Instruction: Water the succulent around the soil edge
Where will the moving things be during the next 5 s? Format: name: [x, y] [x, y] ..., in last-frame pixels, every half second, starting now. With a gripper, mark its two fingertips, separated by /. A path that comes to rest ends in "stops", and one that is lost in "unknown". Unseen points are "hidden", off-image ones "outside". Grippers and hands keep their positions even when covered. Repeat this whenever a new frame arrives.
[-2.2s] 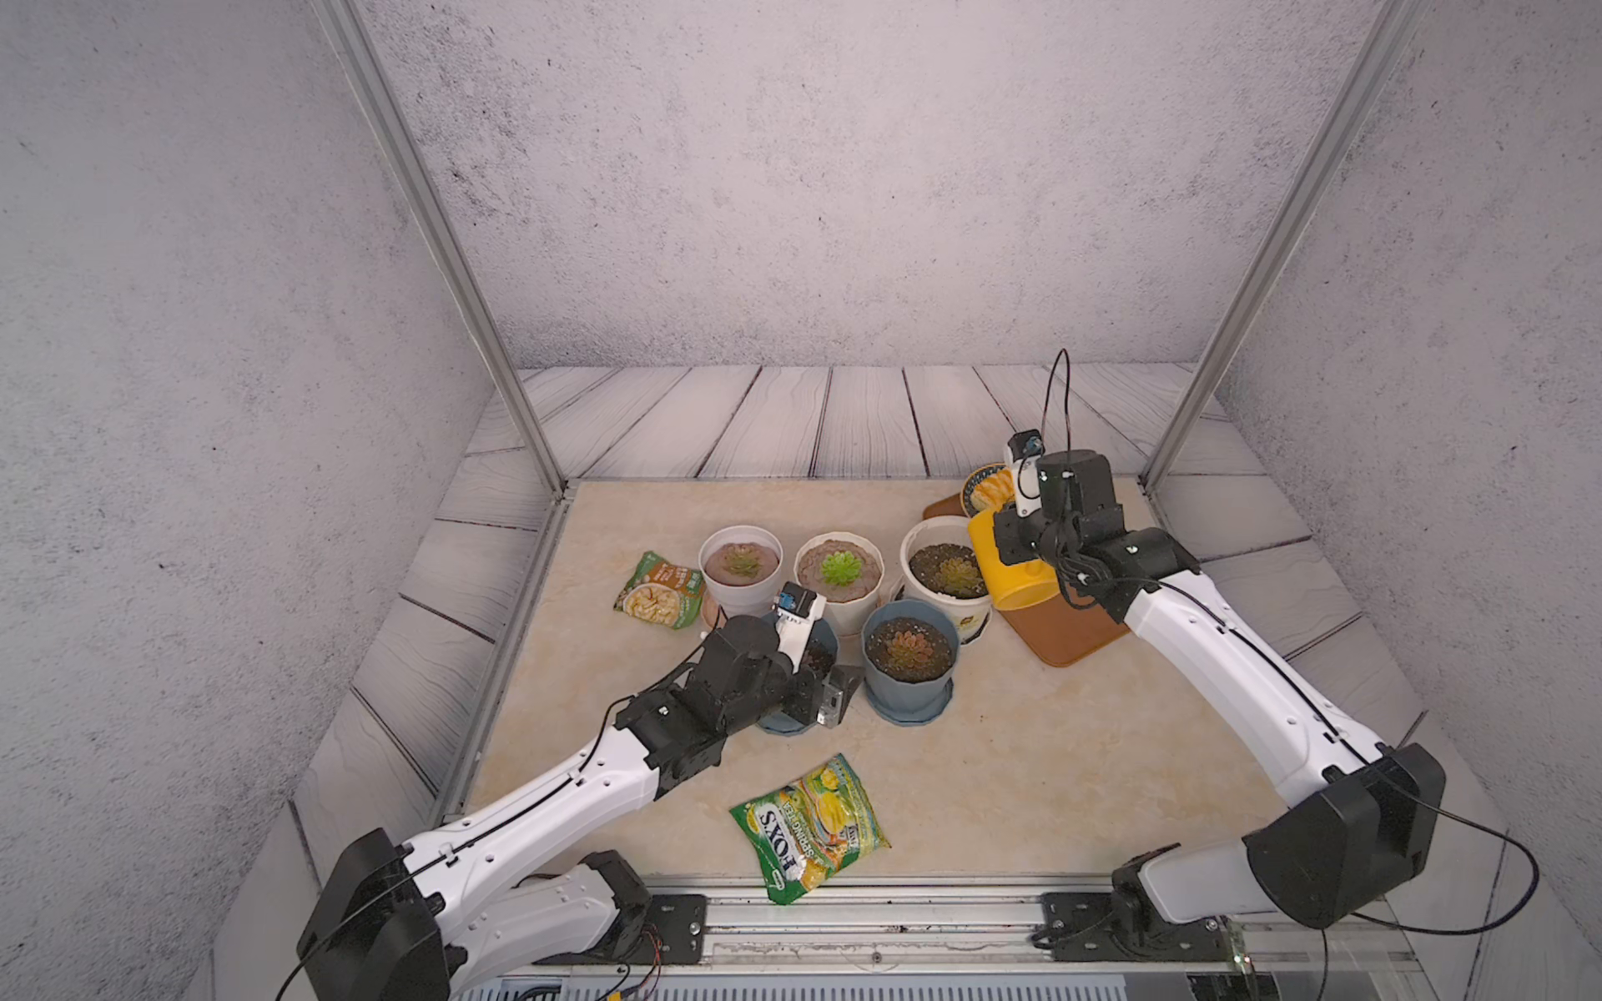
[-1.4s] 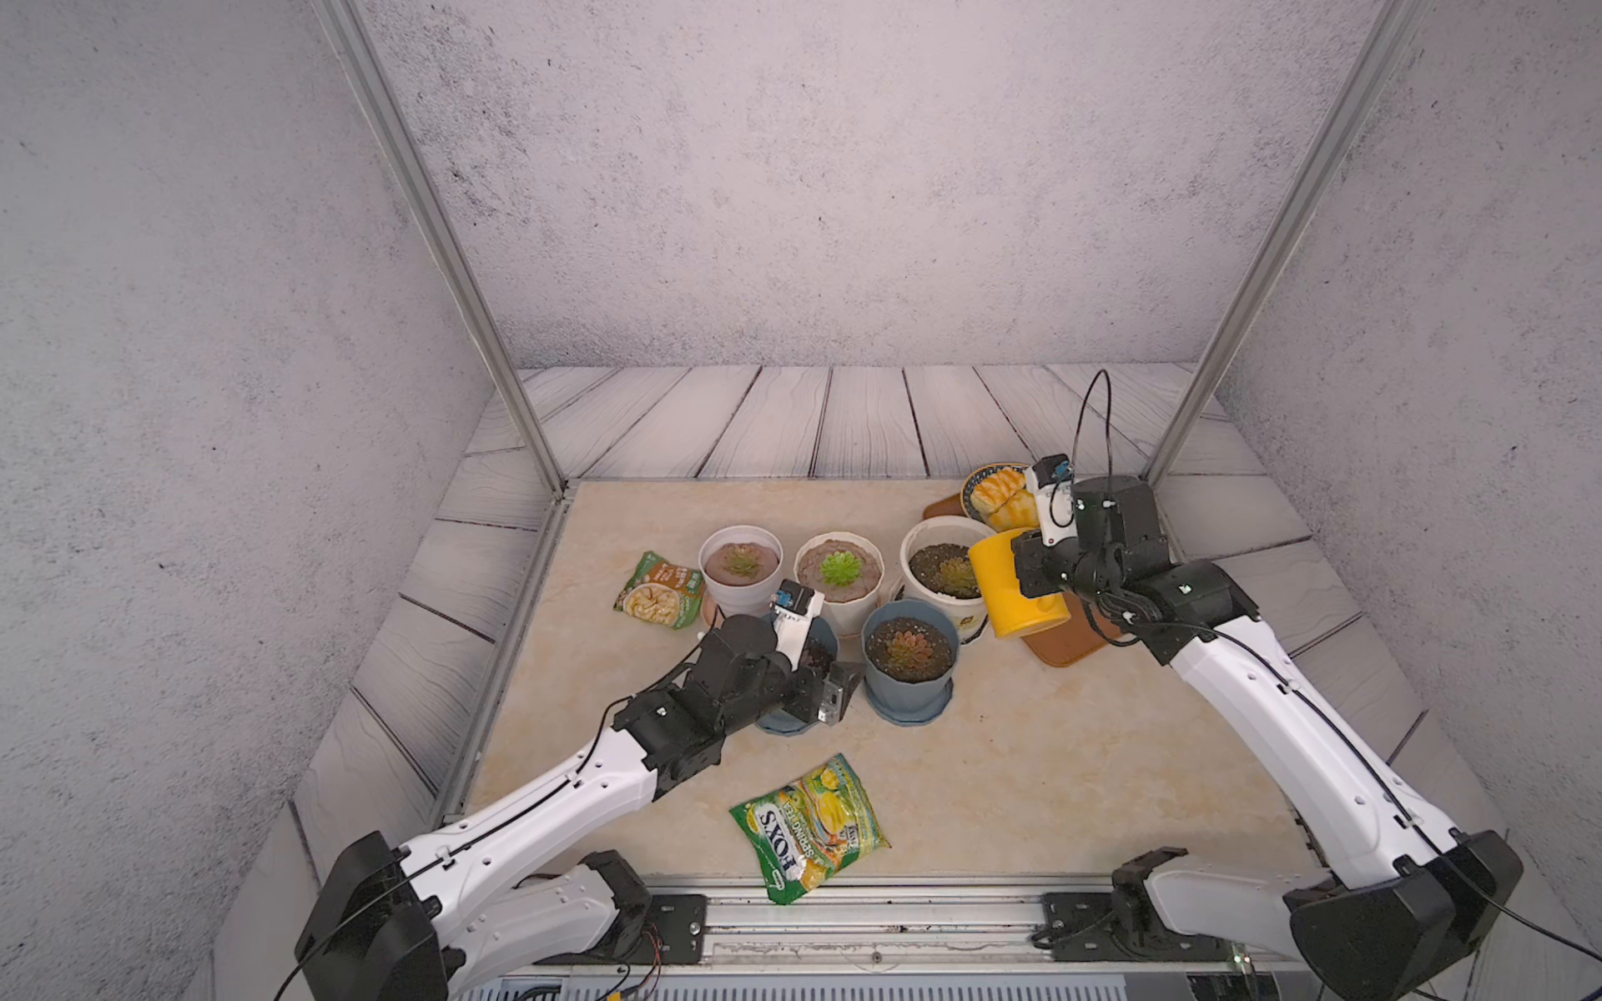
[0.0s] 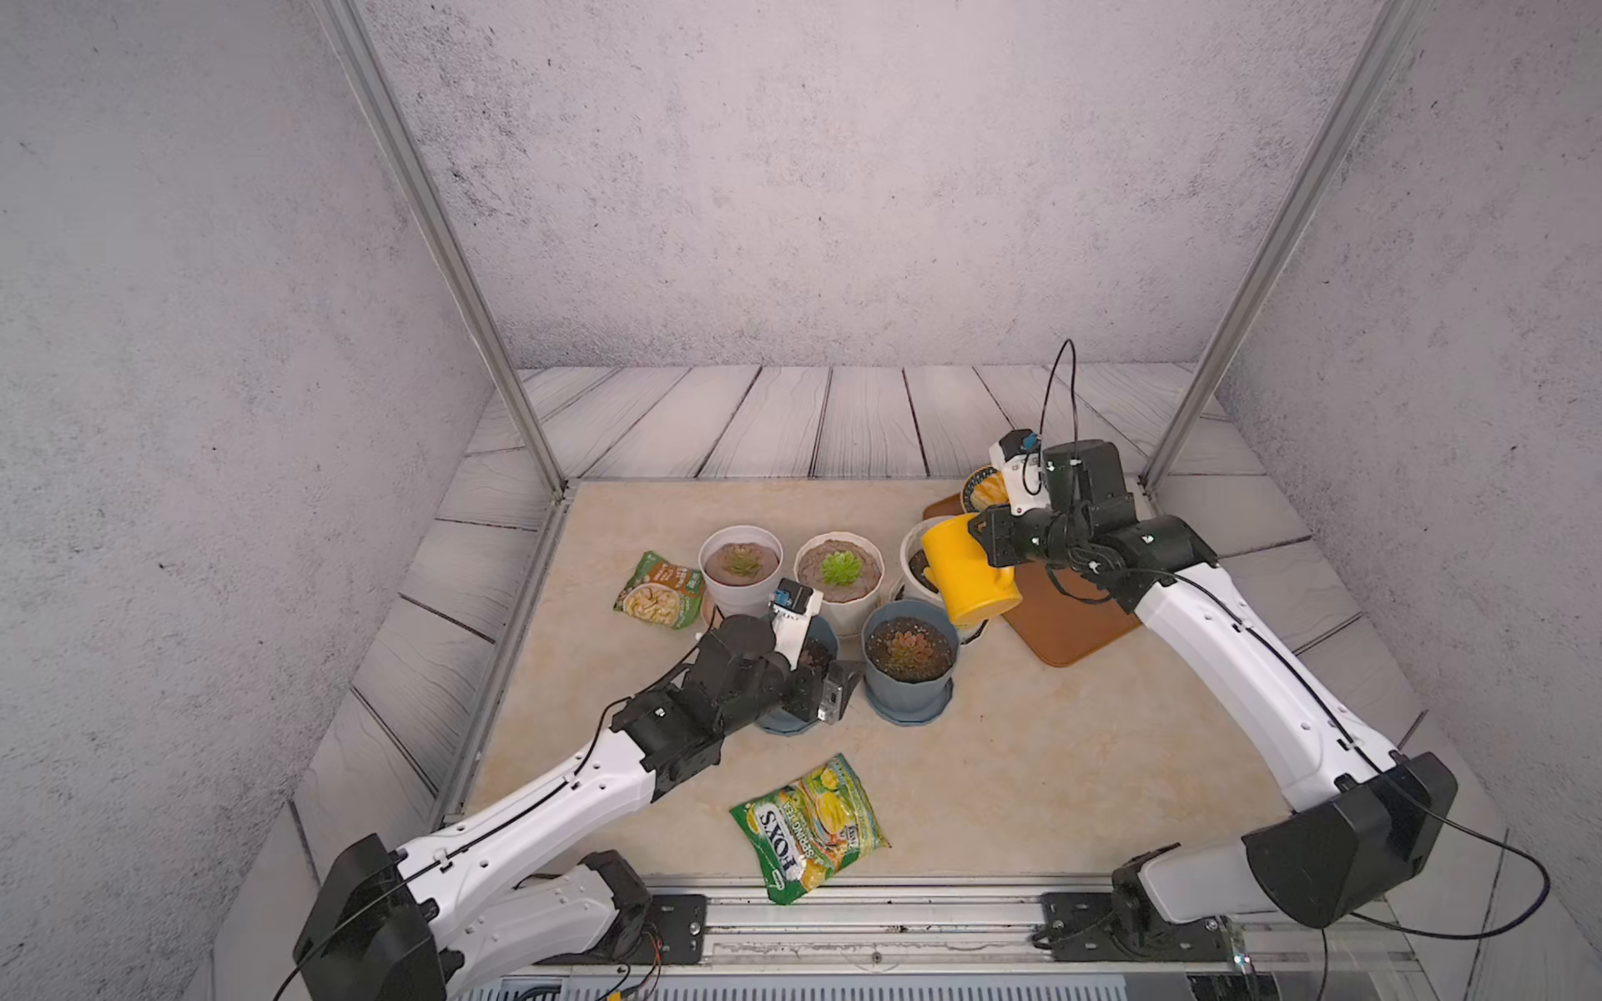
yellow watering can: [971, 571] [961, 538] [974, 536] [1017, 578] [1048, 622] [1004, 644] [976, 650] [971, 643] [971, 633] [963, 656] [1025, 682]
robot's left gripper: [806, 639]/[863, 666] [806, 639]/[863, 666] [806, 639]/[863, 666] [804, 637]/[862, 663] [838, 587]/[874, 595] [887, 595]/[921, 598] [892, 594]/[925, 596] [901, 602]/[930, 602] [914, 571]/[930, 569] [919, 575]/[935, 578] [875, 568]/[929, 593]
robot's right gripper: [971, 525]/[982, 524] [962, 495]/[973, 494] [977, 494]/[988, 493] [1032, 550]/[1044, 547] [1096, 632]/[1107, 624] [1045, 648]/[1054, 640] [1014, 644]/[1021, 636] [1011, 642]/[1017, 633] [1007, 635]/[1014, 626] [979, 695]/[986, 689] [1055, 717]/[1067, 715]

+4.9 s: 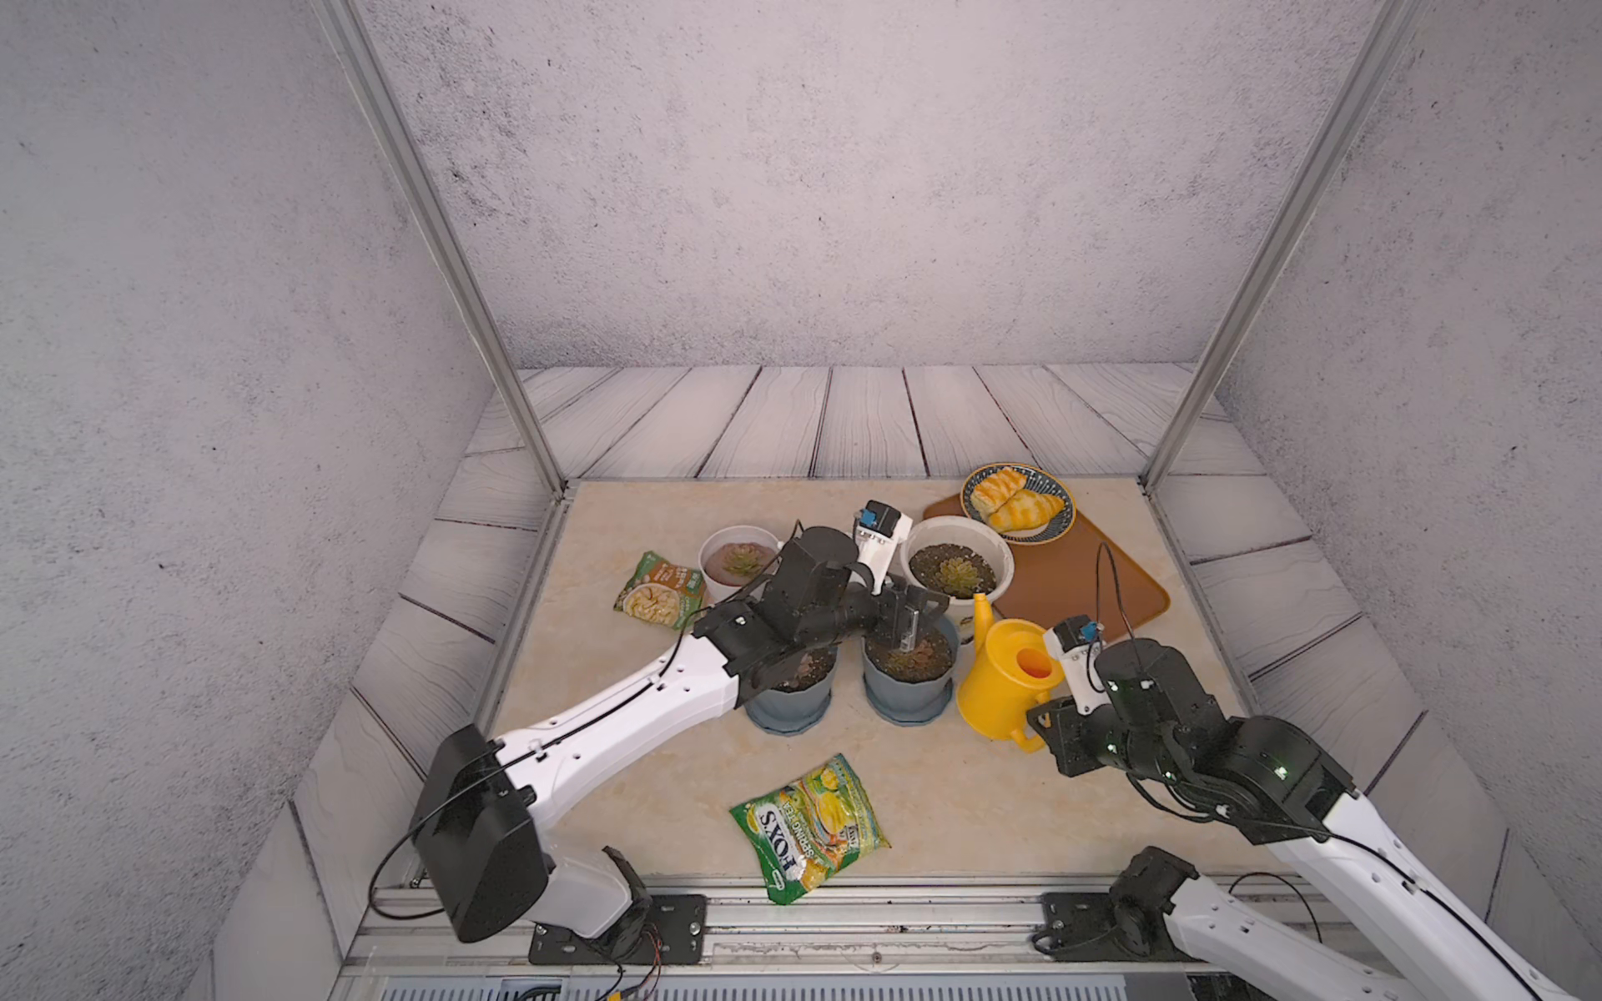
yellow watering can: [1011, 678] [1079, 698] [1052, 690] [1030, 687] [1022, 688] [1024, 688] [1025, 687] [1026, 686] [1029, 686] [1018, 672] [982, 644]
robot's left gripper: [905, 582]/[946, 600] [787, 621]/[848, 651] [753, 651]/[815, 675] [760, 658]/[821, 683] [845, 681]/[896, 717] [945, 718]/[991, 760] [982, 709]/[1019, 744] [992, 702]/[1018, 726] [997, 705]/[1006, 713] [998, 692]/[1007, 701] [930, 669]/[939, 679]
robot's right gripper: [1031, 717]/[1043, 714] [1079, 732]/[1093, 735] [1030, 716]/[1042, 721] [979, 710]/[1005, 723] [1051, 648]/[1132, 658] [1125, 685]/[1204, 713] [1120, 683]/[1197, 711] [1117, 683]/[1193, 710] [1115, 683]/[1191, 709] [1162, 669]/[1234, 696] [1067, 602]/[1150, 599]

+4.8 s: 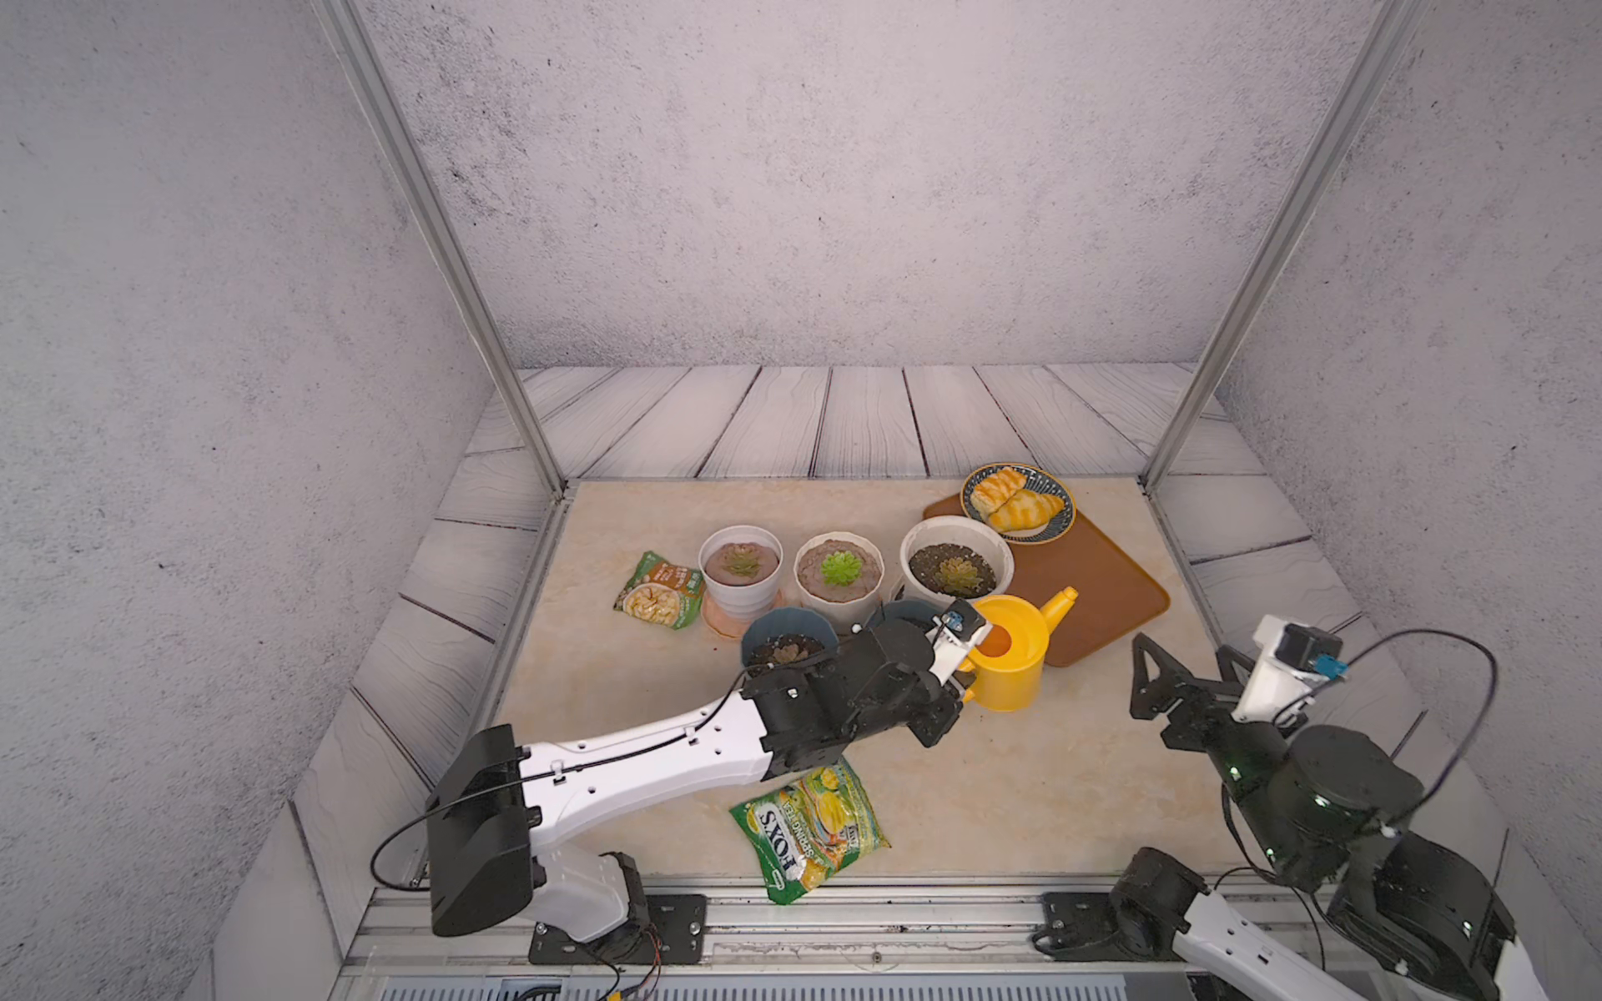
yellow watering can: [1006, 651] [946, 633] [894, 617] [850, 607] [800, 623] [771, 633] [766, 647] [771, 663] [780, 676] [790, 676] [796, 662]
robot's left gripper: [963, 669]/[972, 679] [899, 654]/[908, 665] [845, 635]/[855, 647] [809, 607]/[820, 619] [764, 601]/[776, 614] [734, 616]/[747, 629] [732, 631]/[745, 641] [747, 637]/[759, 644] [756, 653]/[768, 659] [779, 638]/[792, 644] [795, 623]/[807, 629]
robot's right gripper: [1134, 636]/[1215, 648] [1006, 560]/[1083, 552] [960, 539]/[1019, 535] [913, 530]/[962, 526] [848, 564]/[900, 553] [856, 579]/[907, 555] [960, 647]/[1018, 600] [944, 694]/[999, 648] stops

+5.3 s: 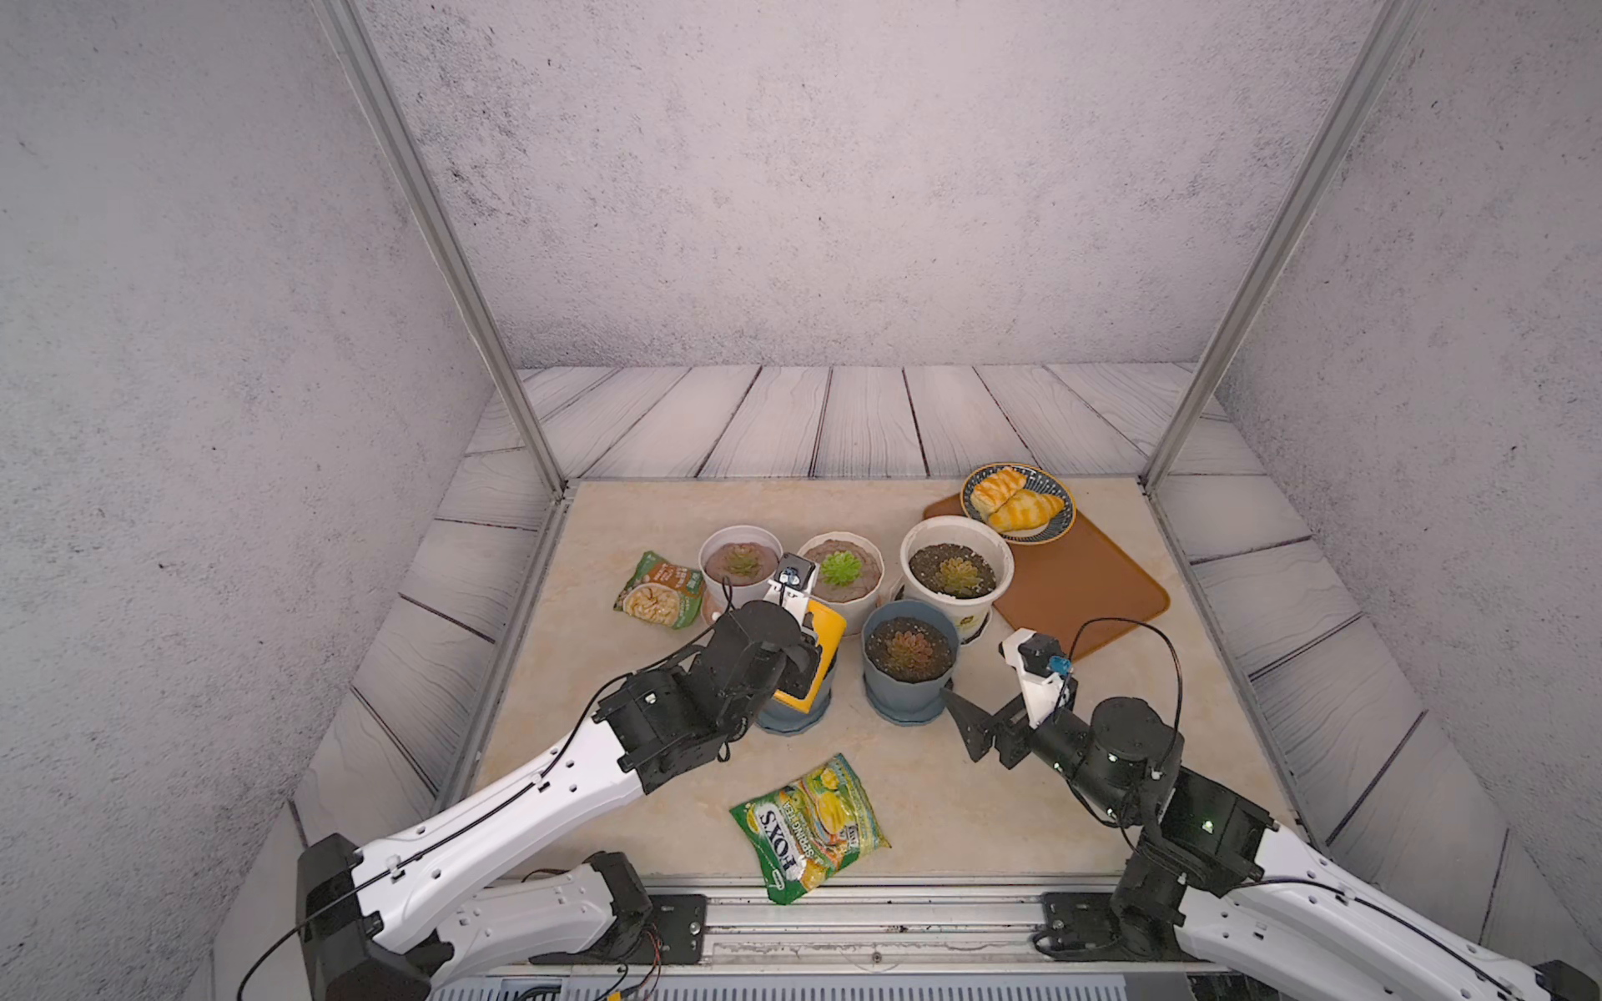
yellow watering can: [798, 653] [787, 642] [774, 639] [756, 648] [741, 666] [748, 679] [771, 675] [793, 658] [802, 629] [795, 617] [776, 628]
robot's left gripper: [796, 612]/[808, 617] [787, 603]/[799, 607] [770, 599]/[782, 603] [745, 610]/[757, 613] [730, 632]/[743, 636] [740, 641]/[752, 646] [766, 638]/[778, 643] [787, 618]/[799, 623] [803, 588]/[815, 592] [796, 581]/[808, 586] [772, 583]/[785, 588]

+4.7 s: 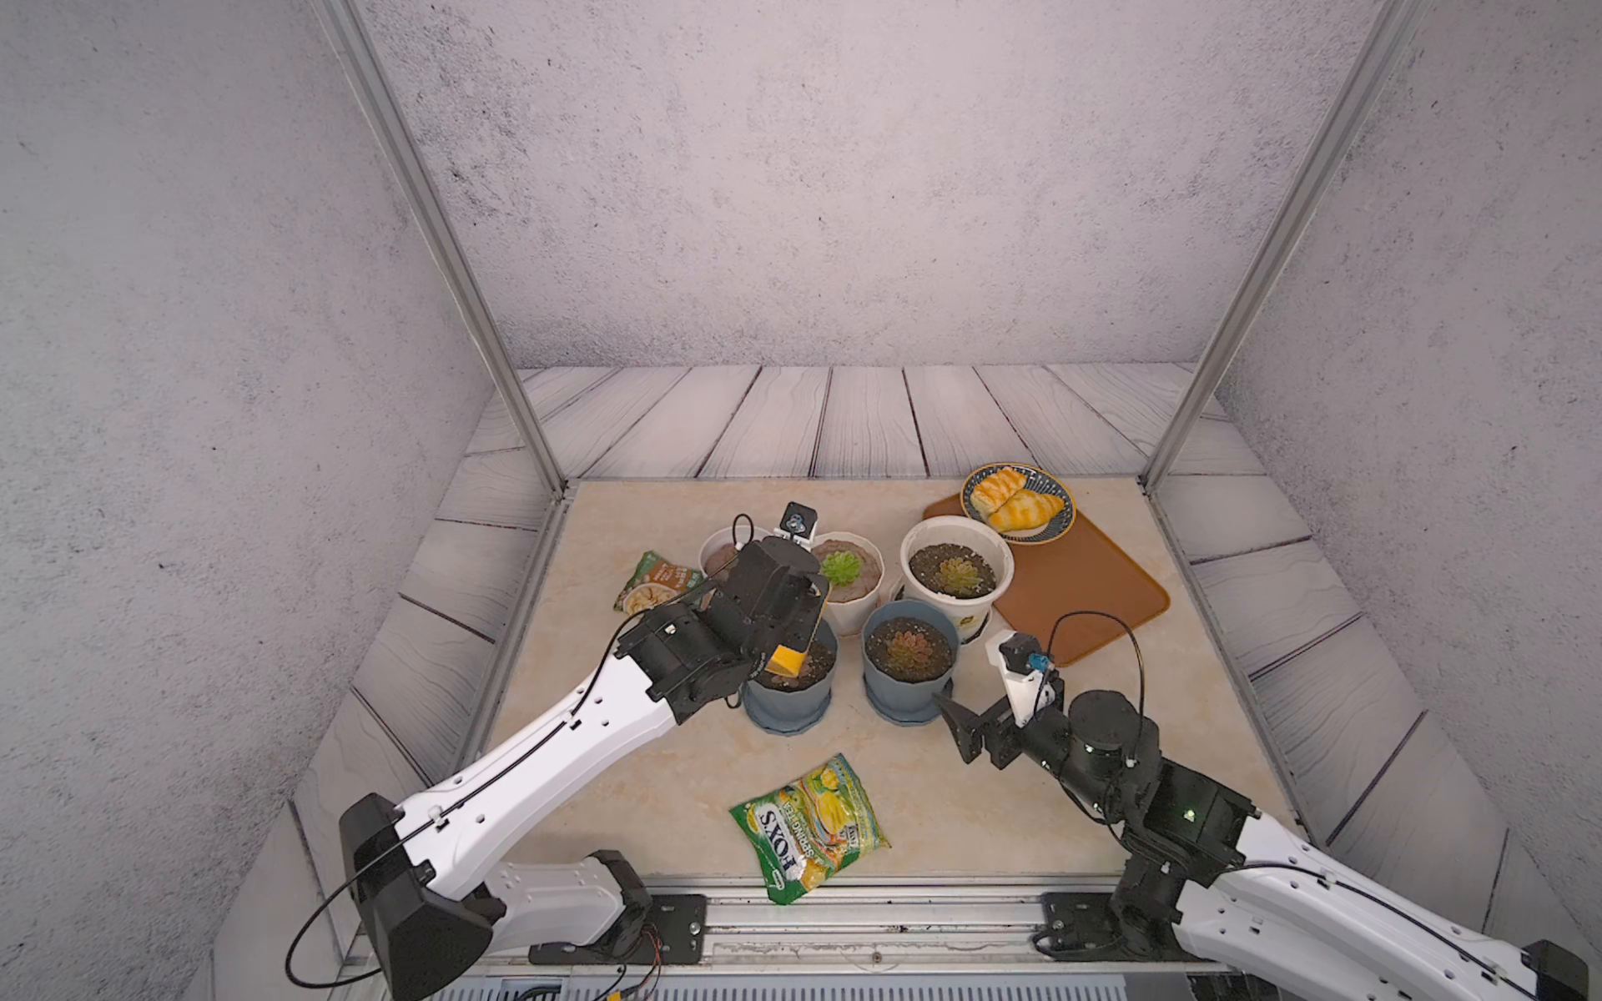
yellow watering can: [789, 618] [767, 634] [755, 644] [750, 649] [744, 649] [789, 622] [831, 590] [852, 575] [862, 558] [856, 543] [840, 536]
robot's left gripper: [784, 578]/[797, 583] [764, 591]/[776, 596] [741, 617]/[754, 621] [713, 632]/[726, 636] [710, 638]/[722, 644] [758, 597]/[770, 603] [822, 556]/[833, 562] [856, 532]/[866, 538] [867, 519]/[878, 526] [868, 497]/[878, 503] [850, 496]/[860, 502]
robot's right gripper: [935, 695]/[992, 653] [935, 696]/[992, 654] [934, 697]/[991, 654] [924, 706]/[975, 658] [927, 749]/[961, 681] [965, 712]/[1015, 662] [980, 691]/[1038, 654] stops

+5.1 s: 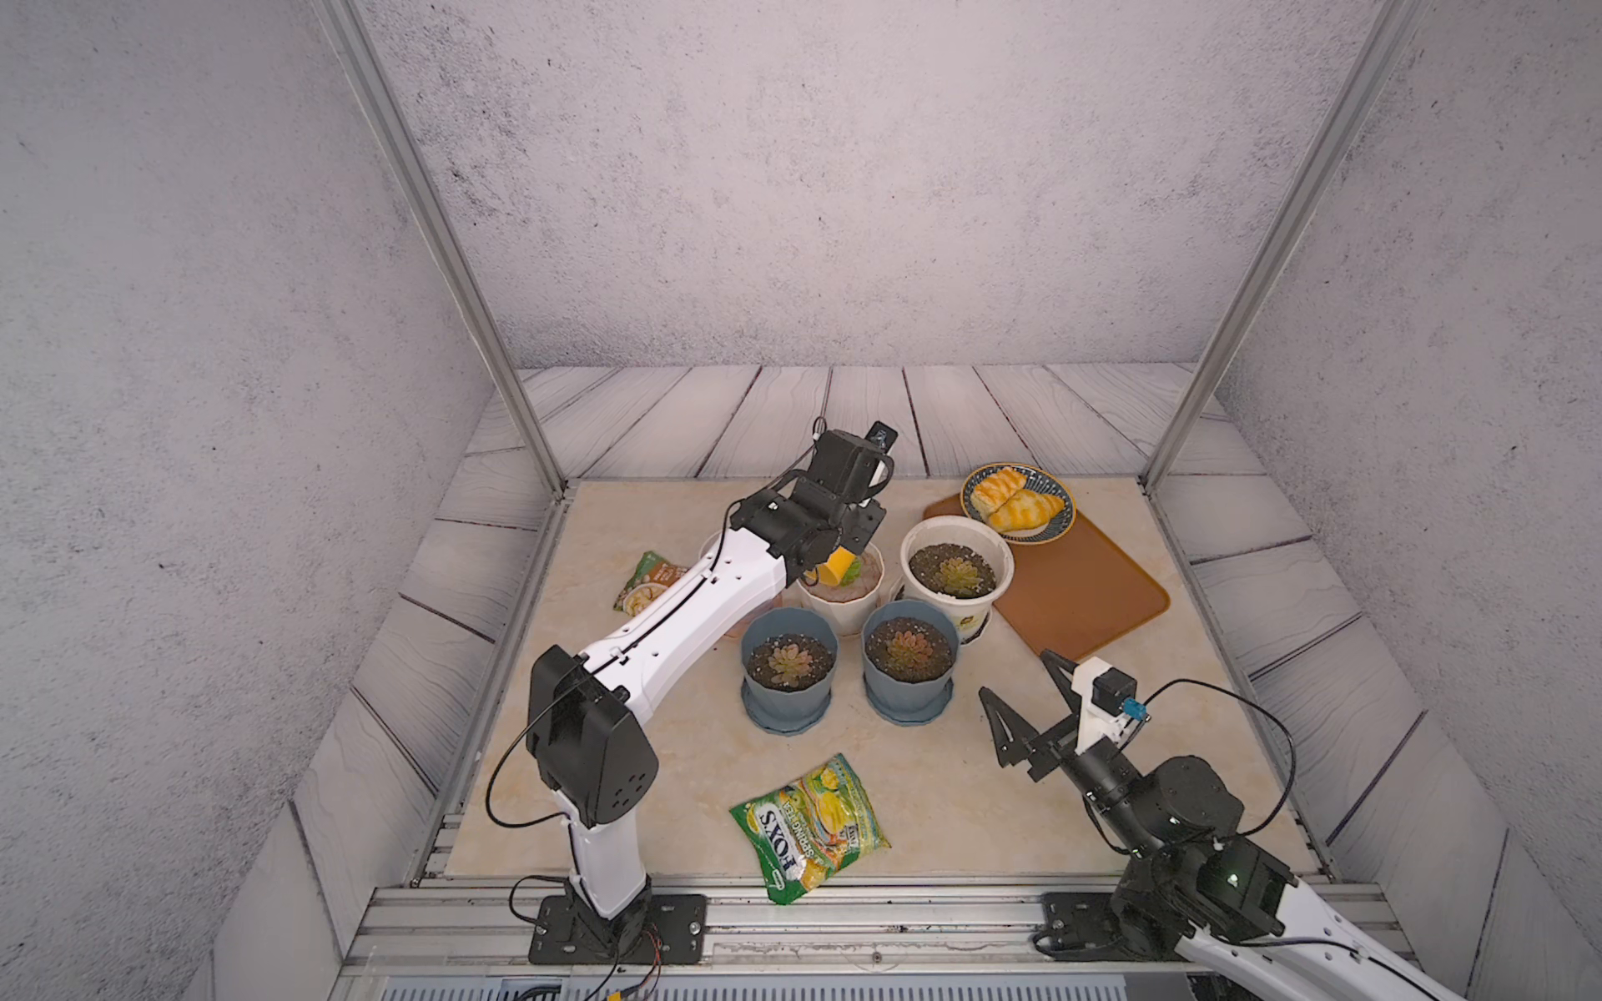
yellow watering can: [836, 536] [818, 553] [801, 571] [803, 579] [810, 587] [822, 588] [841, 577] [849, 565] [850, 556] [853, 549] [836, 562]
robot's left gripper: [846, 496]/[857, 502] [825, 517]/[835, 523] [811, 528]/[821, 534] [806, 536]/[817, 542] [811, 547]/[822, 552] [822, 550]/[833, 554] [843, 537]/[854, 542] [855, 522]/[866, 527] [856, 513]/[867, 518] [855, 507]/[866, 512] [834, 522]/[845, 527]

